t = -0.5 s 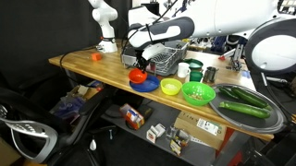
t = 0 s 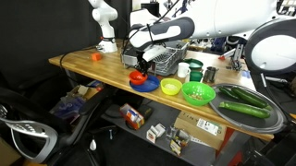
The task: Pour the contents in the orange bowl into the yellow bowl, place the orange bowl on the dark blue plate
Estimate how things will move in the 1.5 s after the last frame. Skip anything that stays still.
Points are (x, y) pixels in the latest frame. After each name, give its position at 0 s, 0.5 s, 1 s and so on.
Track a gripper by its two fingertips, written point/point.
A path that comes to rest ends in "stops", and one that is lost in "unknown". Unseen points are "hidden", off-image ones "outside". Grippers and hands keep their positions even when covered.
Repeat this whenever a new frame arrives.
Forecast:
gripper: (146, 75)/(144, 76) (153, 73)/(145, 78) (150, 64)/(139, 70) (145, 57)/(135, 65)

